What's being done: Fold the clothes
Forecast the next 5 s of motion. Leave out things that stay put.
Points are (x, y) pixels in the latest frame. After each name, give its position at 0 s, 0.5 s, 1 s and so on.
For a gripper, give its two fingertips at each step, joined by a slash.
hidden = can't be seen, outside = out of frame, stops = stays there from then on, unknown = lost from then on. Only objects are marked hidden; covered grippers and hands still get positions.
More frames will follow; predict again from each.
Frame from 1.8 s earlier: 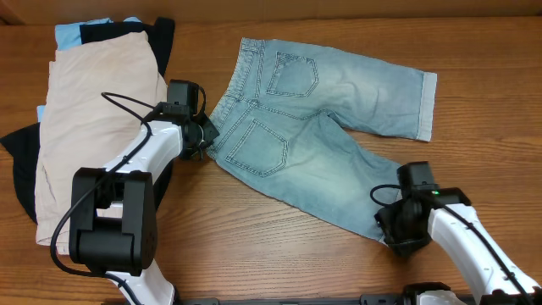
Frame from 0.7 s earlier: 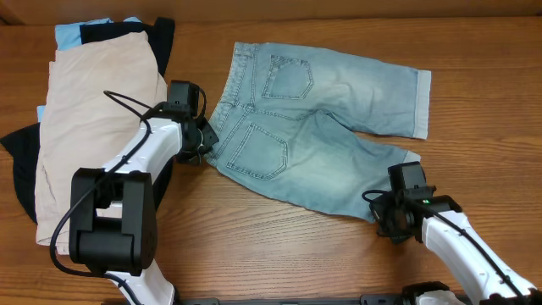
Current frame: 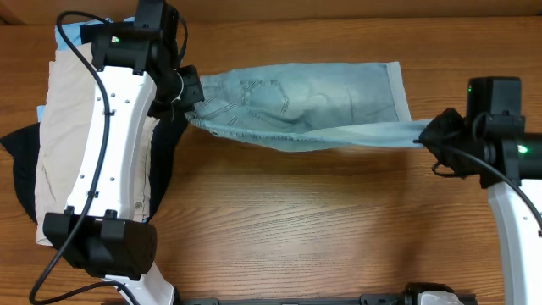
light blue denim shorts: (301, 107) (303, 119) (303, 116) (303, 113) (299, 110) (295, 108) (295, 108) (295, 109) (296, 111) (298, 115) (307, 119)
robot's left gripper: (187, 109)/(188, 108) (185, 127)/(187, 126) (198, 121)/(199, 121) (204, 93)/(205, 93) (176, 92)/(212, 78) (170, 92)/(210, 84) (180, 112)/(213, 106) (178, 113)/(211, 107) (176, 116)/(211, 112) (178, 109)/(216, 109) (218, 91)/(254, 100)
robot's right gripper: (431, 141)/(432, 142) (436, 154)/(437, 155) (411, 118)/(412, 119) (401, 77)/(404, 79) (372, 74)/(402, 94) (383, 97)/(408, 109) (389, 106)/(414, 117) (400, 116)/(400, 116) (409, 139)/(409, 139) (390, 138)/(417, 152) (358, 109)/(388, 120)

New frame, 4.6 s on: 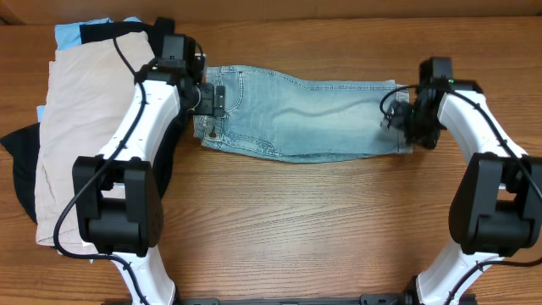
light blue denim shorts: (298, 115) (309, 120) (320, 125) (329, 129) (329, 129) (332, 129) (325, 128) (306, 119) (312, 113) (334, 114) (341, 118)
robot's left gripper: (184, 103)/(222, 105) (219, 92)/(255, 101) (215, 109)/(251, 117) (214, 103)/(251, 111) (219, 121)/(253, 127) (241, 120)/(261, 123) (245, 124)/(247, 124) (219, 87)/(222, 87) (250, 69)/(253, 70) (312, 72)/(315, 74) (325, 93)/(328, 94)
robot's right gripper: (384, 123)/(413, 138) (357, 115)/(387, 126) (376, 128)/(402, 144) (399, 138)/(423, 158) (399, 122)/(428, 143) (396, 122)/(424, 142) (384, 123)/(405, 136) (382, 125)/(382, 125) (374, 134)/(374, 134) (377, 132)/(377, 132) (399, 132)/(399, 132)

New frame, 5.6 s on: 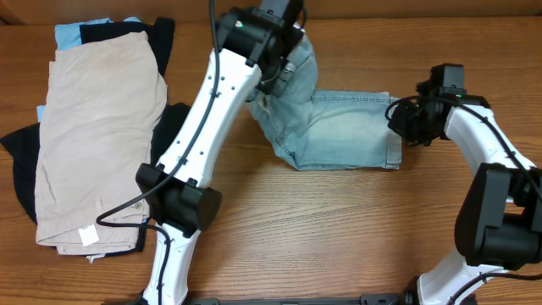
light blue denim shorts: (318, 114) (292, 114) (292, 114) (313, 122) (326, 129) (325, 130) (319, 128) (314, 125) (330, 105) (388, 65) (449, 55)
robot's left gripper: (264, 80)/(267, 82) (227, 71)/(230, 73) (241, 69)/(244, 71) (315, 93)/(318, 95) (332, 107)/(364, 129) (294, 82)/(329, 99) (261, 70)/(297, 82) (258, 70)/(295, 82) (256, 70)/(293, 82) (253, 68)/(290, 81) (255, 62)/(292, 75)
robot's right gripper: (391, 127)/(391, 127) (377, 122)/(377, 122) (366, 131)/(366, 131) (366, 131)/(366, 131) (383, 113)/(401, 130) (374, 115)/(400, 133) (361, 128)/(383, 142) (353, 133)/(369, 143) (345, 115)/(346, 116) (429, 85)/(430, 87) (458, 84)/(457, 86)

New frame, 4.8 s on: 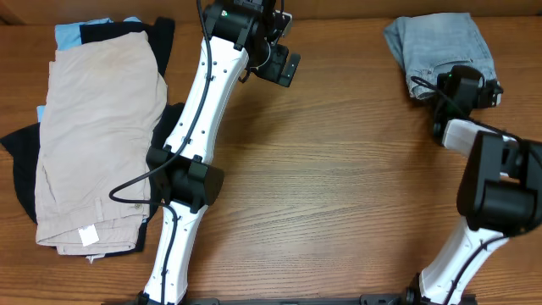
light blue denim shorts: (443, 55) (457, 55) (466, 51) stops
robot's right gripper: (457, 79)/(457, 81) (470, 82)/(470, 84) (483, 55)/(485, 77) (487, 34)/(500, 69) outside/(504, 1) (427, 80)/(432, 49) (403, 53)/(423, 71) (415, 117)/(455, 121) (392, 164)/(430, 163) (388, 172)/(426, 172) (388, 171)/(427, 172)

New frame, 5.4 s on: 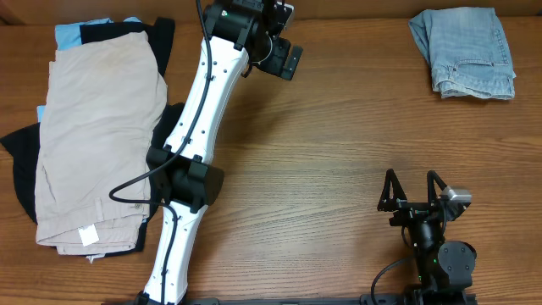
robot's left gripper: (256, 55)/(294, 68) (249, 52)/(288, 65) (180, 56)/(226, 64) (136, 119)/(185, 123) (145, 161)/(191, 164) (143, 173)/(189, 176) (143, 178)/(189, 181) stops

